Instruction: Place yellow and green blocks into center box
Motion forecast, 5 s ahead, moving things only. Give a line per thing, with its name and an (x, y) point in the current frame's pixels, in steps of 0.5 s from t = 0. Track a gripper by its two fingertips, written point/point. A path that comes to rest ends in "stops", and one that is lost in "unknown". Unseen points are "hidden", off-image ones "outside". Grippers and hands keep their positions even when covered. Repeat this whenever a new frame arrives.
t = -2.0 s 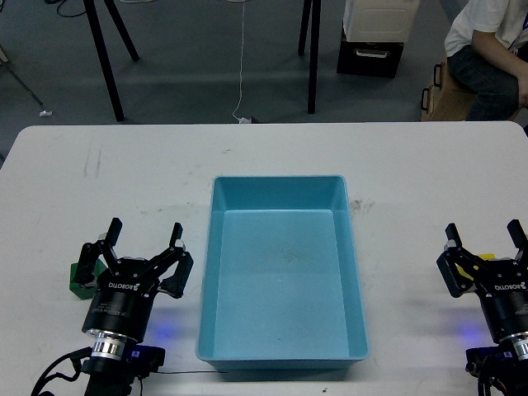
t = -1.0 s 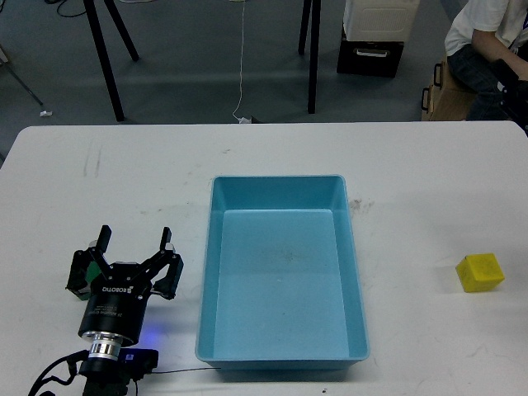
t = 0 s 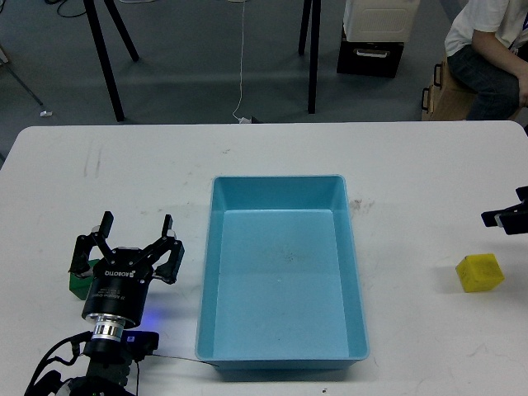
yellow block: (480, 273) (480, 273) (480, 273) (477, 270) (471, 266) (448, 168) (359, 194) (302, 237) (279, 271) (285, 271) (285, 271)
left gripper: (108, 213)/(168, 215) (112, 205)/(172, 210) (114, 205)/(173, 209) (117, 207)/(176, 211) (117, 209)/(176, 213) (114, 207)/(172, 211) (112, 207)/(171, 210) (111, 206)/(170, 209) (111, 204)/(170, 207) (103, 194)/(162, 201) (52, 148)/(110, 165)
right gripper: (483, 219)/(517, 193) (492, 264)/(526, 242) (476, 277)/(508, 255) (464, 276)/(494, 257) (457, 271)/(482, 255) (434, 180)/(458, 155) (349, 210)/(362, 179) (295, 253)/(301, 220) (273, 285)/(277, 254) (272, 267)/(277, 221) (217, 175)/(240, 136)

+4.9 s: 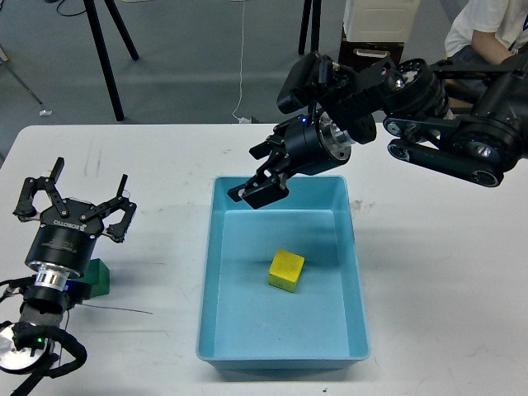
green block: (90, 279) (90, 279) (90, 279) (90, 279) (90, 279) (90, 279) (90, 279) (90, 279) (90, 279) (95, 250) (136, 155)
left gripper: (61, 158)/(125, 176) (0, 89)/(33, 108) (13, 87)/(46, 104) (27, 86)/(59, 100) (58, 125)/(91, 143) (31, 252)/(62, 288) (50, 262)/(78, 300) (80, 252)/(105, 288) (80, 267)/(101, 294) (82, 246)/(99, 267) (120, 147)/(139, 175)
right gripper: (230, 195)/(252, 153) (145, 68)/(180, 47) (278, 95)/(306, 70) (411, 122)/(433, 94) (515, 145)/(526, 118) (520, 132)/(526, 127) (520, 130)/(526, 129) (520, 132)/(526, 131) (525, 129)/(526, 129) outside outside

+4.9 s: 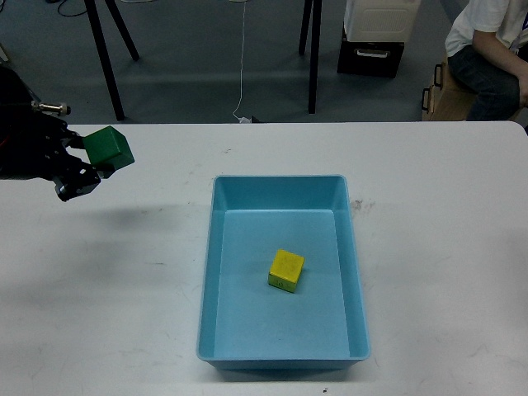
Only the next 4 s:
green block: (109, 150) (285, 180) (312, 237) (307, 250) (302, 254) (322, 274) (326, 279) stops
left gripper: (92, 144)/(113, 170) (271, 165)/(282, 200) (300, 223)/(307, 255) (296, 237)/(303, 267) (291, 240)/(299, 272) (288, 229)/(295, 272) (308, 147)/(331, 188) (239, 81)/(264, 126) (147, 82)/(188, 127)

